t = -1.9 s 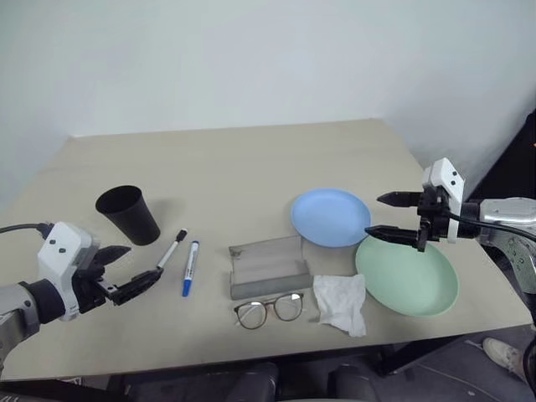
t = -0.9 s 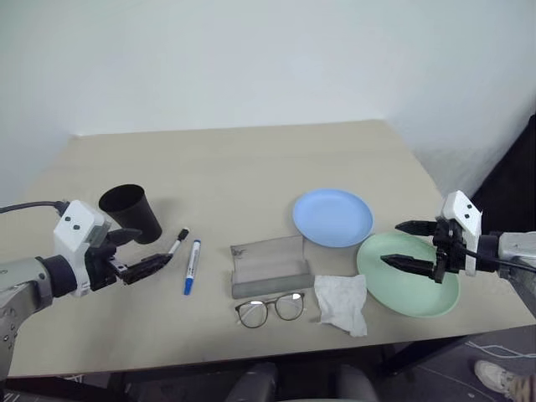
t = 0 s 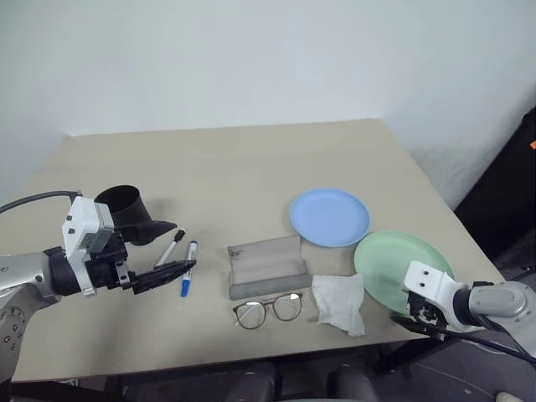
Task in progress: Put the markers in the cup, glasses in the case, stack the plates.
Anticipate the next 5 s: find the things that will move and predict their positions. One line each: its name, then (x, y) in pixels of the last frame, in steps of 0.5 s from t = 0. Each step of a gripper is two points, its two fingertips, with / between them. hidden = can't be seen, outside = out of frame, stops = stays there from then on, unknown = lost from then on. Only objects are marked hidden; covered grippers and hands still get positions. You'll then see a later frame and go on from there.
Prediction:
green plate: (407, 274) (416, 255) (419, 228) (374, 203) (336, 199) (328, 203) (327, 206) stops
left gripper: (178, 225)/(197, 261) (177, 231)/(197, 266) (175, 232)/(196, 267) (174, 233)/(197, 267) (167, 235)/(192, 268) stops
right gripper: (405, 291)/(389, 317) (417, 272)/(409, 286) (421, 245)/(418, 252) (380, 221)/(378, 227) (345, 214)/(344, 221) (340, 215)/(338, 222) (339, 215)/(337, 225) (333, 206)/(333, 234) (331, 218)/(335, 258) (329, 255)/(334, 294) (329, 279)/(335, 316)

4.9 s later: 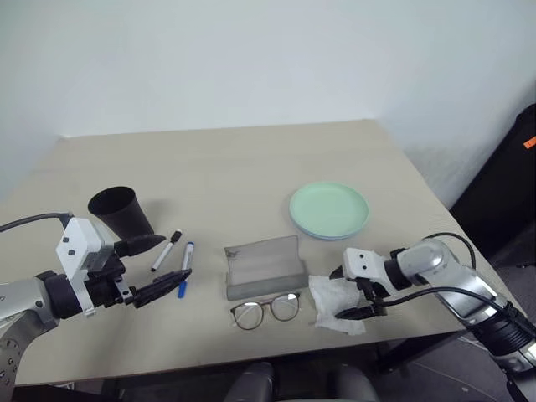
white tissue: (337, 303) (338, 307) (338, 306) (338, 271) (337, 222) (332, 210) stops
black cup: (121, 216) (121, 216) (121, 216) (121, 216) (118, 217) (111, 220) stops
left gripper: (167, 238)/(192, 271) (167, 239)/(192, 271) (167, 239)/(192, 271) (166, 238)/(192, 270) (165, 237)/(192, 268) (170, 239)/(193, 270) (215, 274)/(232, 311) (248, 278)/(256, 317) (262, 284)/(266, 325) (269, 289)/(271, 331) (266, 302)/(267, 321)
right gripper: (329, 277)/(335, 316) (331, 285)/(335, 317) (333, 294)/(334, 307) (336, 263)/(336, 268) (339, 215)/(339, 218) (338, 199)/(338, 202) (341, 189)/(338, 208) (335, 194)/(330, 228) (335, 199)/(329, 233) stops

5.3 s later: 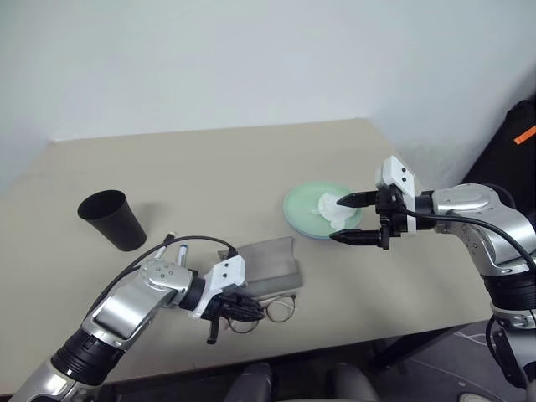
eyeglasses: (261, 313) (264, 311) (264, 307) (264, 307) (264, 307) (264, 308) (268, 306) (271, 270) (257, 266) (258, 281) hidden
grey glasses case: (259, 271) (259, 271) (259, 271) (259, 271) (259, 271) (259, 271) (259, 271) (259, 271) (259, 271) (260, 276) (261, 282)
left gripper: (264, 310)/(265, 316) (266, 308)/(267, 314) (265, 247)/(265, 252) (261, 266)/(264, 292) (267, 283)/(267, 317) (270, 299)/(269, 327) (272, 304)/(273, 310) (274, 268)/(274, 274) (260, 265)/(261, 270) (263, 268)/(264, 284) (263, 266)/(265, 284)

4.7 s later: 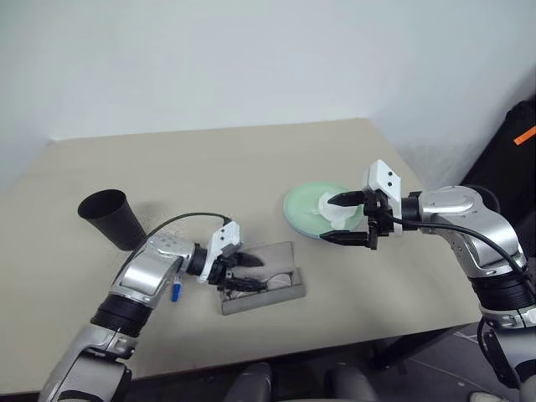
grey glasses case: (260, 279) (261, 284) (262, 289) stops
black-capped marker: (158, 254) (158, 254) (158, 254) (159, 254) (161, 253) (162, 252) (162, 252) (162, 252) (160, 250) (174, 248) (140, 170)
left gripper: (265, 264)/(267, 286) (261, 267)/(263, 283) (258, 270)/(259, 279) (247, 273)/(248, 277) (206, 266)/(206, 270) (169, 244)/(181, 256) (142, 222)/(169, 244) (142, 239)/(168, 259) (148, 258)/(160, 267) (167, 265)/(169, 268) (125, 184)/(129, 189)
right gripper: (327, 202)/(320, 236) (330, 204)/(324, 239) (333, 206)/(328, 242) (334, 208)/(330, 244) (332, 206)/(328, 243) (329, 206)/(324, 243) (326, 207)/(321, 243) stops

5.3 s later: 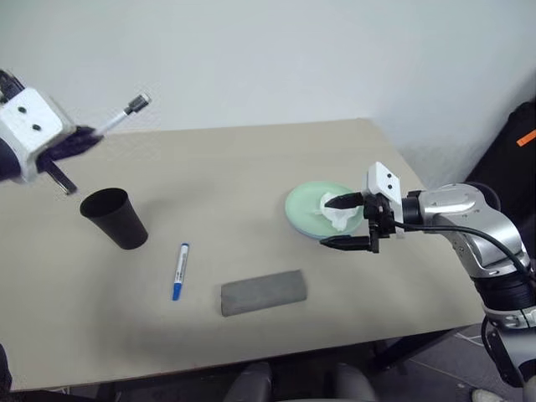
black-capped marker: (117, 119) (78, 135) (73, 164) (80, 179) hidden hidden hidden hidden hidden hidden hidden
left gripper: (97, 131)/(102, 137) (53, 132)/(55, 137) (55, 156)/(53, 160) (66, 170)/(63, 174) (85, 186)/(82, 190) (111, 196)/(101, 207) (131, 173)/(111, 204) (149, 146)/(152, 178) (157, 191)/(176, 210) (164, 234)/(198, 240) (171, 242)/(194, 247)
right gripper: (324, 205)/(319, 242) (322, 203)/(317, 240) (321, 202)/(316, 239) (321, 201)/(316, 238) (320, 201)/(315, 238) (319, 201)/(313, 238) (319, 201)/(313, 238) (318, 201)/(313, 238) (315, 203)/(310, 240) stops

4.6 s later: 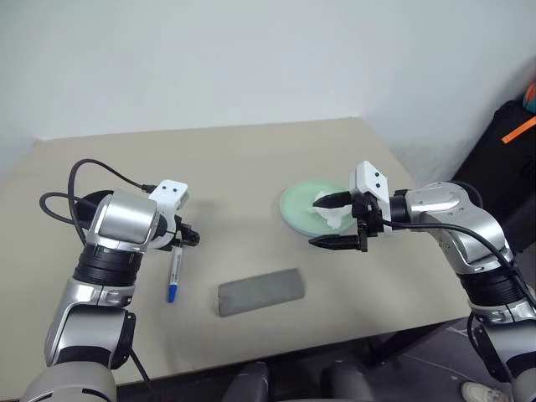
blue-capped marker: (175, 273) (175, 275) (175, 278) (181, 210) (140, 140) (109, 155) (100, 177) (108, 187) (113, 193) hidden (97, 226)
black cup: (109, 220) (107, 222) (104, 224) (106, 223) (112, 221) (113, 220) (113, 220) (113, 220) (113, 220) (111, 222) (103, 229)
left gripper: (164, 234)/(198, 240) (172, 244)/(193, 248) (180, 253)/(189, 257) (186, 187)/(194, 191) (136, 117)/(145, 118) (101, 132)/(111, 132) (91, 155)/(101, 154) (98, 166)/(108, 165) (98, 172)/(115, 173) (84, 179)/(119, 182) (73, 203)/(118, 213)
right gripper: (312, 204)/(308, 241) (312, 204)/(308, 241) (312, 204)/(308, 241) (312, 204)/(308, 241) (312, 203)/(308, 240) (311, 203)/(307, 240) (310, 198)/(306, 234) (309, 192)/(304, 229) stops

